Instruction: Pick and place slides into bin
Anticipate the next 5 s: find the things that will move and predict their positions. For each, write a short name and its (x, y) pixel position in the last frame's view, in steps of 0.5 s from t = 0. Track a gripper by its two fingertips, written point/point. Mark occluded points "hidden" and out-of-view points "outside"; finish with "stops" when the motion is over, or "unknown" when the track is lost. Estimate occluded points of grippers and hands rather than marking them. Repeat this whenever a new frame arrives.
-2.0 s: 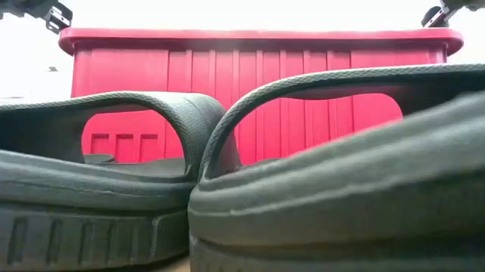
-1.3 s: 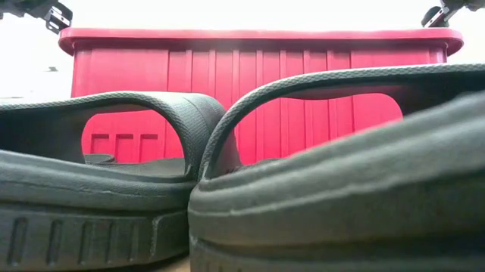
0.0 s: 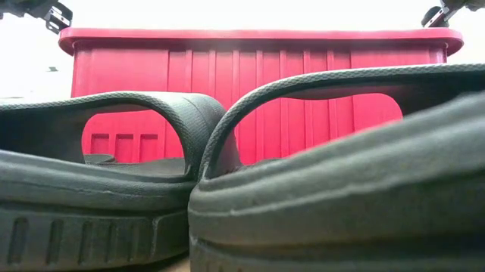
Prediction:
right gripper: (430, 33)/(423, 23) (430, 33)/(423, 23) (422, 23)/(418, 10) outside outside outside outside outside outside outside outside

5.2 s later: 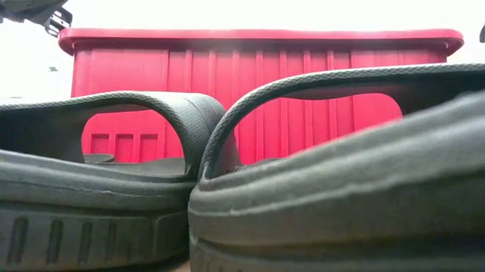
left gripper: (62, 36)/(70, 23) (62, 36)/(70, 23) (62, 37)/(70, 24) (62, 38)/(70, 25) (64, 33)/(71, 20) (66, 26)/(71, 13) (66, 27)/(71, 14) stops
right gripper: outside outside outside outside outside outside outside (327, 70)/(314, 62) (330, 82)/(316, 73) (333, 94)/(318, 85) (342, 96)/(324, 85)

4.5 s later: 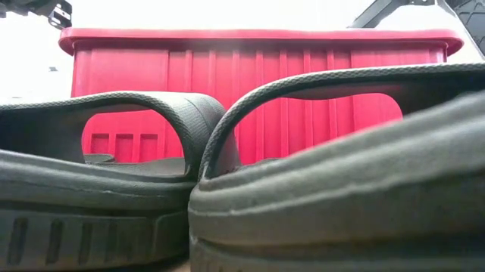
red plastic bin: (261, 107) (265, 105) (270, 104) (274, 102) (274, 102) (274, 102) (274, 102) (276, 104) (279, 106) stops
left gripper: (65, 29)/(71, 16) (65, 30)/(71, 17) (65, 32)/(71, 19) (64, 33)/(71, 19) (65, 33)/(71, 19) (65, 32)/(71, 17) (65, 32)/(71, 18) (66, 33)/(71, 19) (66, 34)/(71, 20) (67, 26)/(71, 15) (67, 13)/(71, 7)
right gripper: (333, 94)/(318, 85) (342, 96)/(324, 85) (350, 97)/(329, 86) (356, 98)/(333, 87) (353, 91)/(331, 80) (348, 67)/(328, 58) (356, 62)/(338, 53) (354, 64)/(337, 55) (352, 66)/(335, 57) (344, 50)/(329, 42) (336, 35)/(324, 29)

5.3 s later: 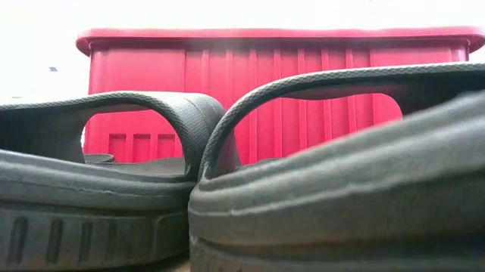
left gripper: outside outside (114, 12)/(119, 11) (125, 6)/(134, 4) (134, 16)/(151, 12) (128, 19)/(151, 13) (115, 39)/(135, 36) (112, 50)/(129, 48) outside outside outside

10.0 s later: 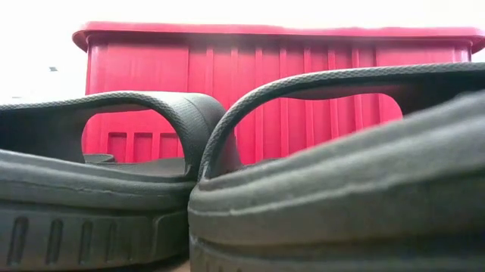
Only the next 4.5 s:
dark gray slide sandal: hidden (336, 4) (330, 13) hidden hidden hidden hidden hidden hidden hidden
right gripper: outside outside outside (315, 50)/(304, 43) (314, 70)/(302, 62) (315, 82)/(301, 73) (321, 88)/(302, 77) (323, 88)/(302, 77) outside outside

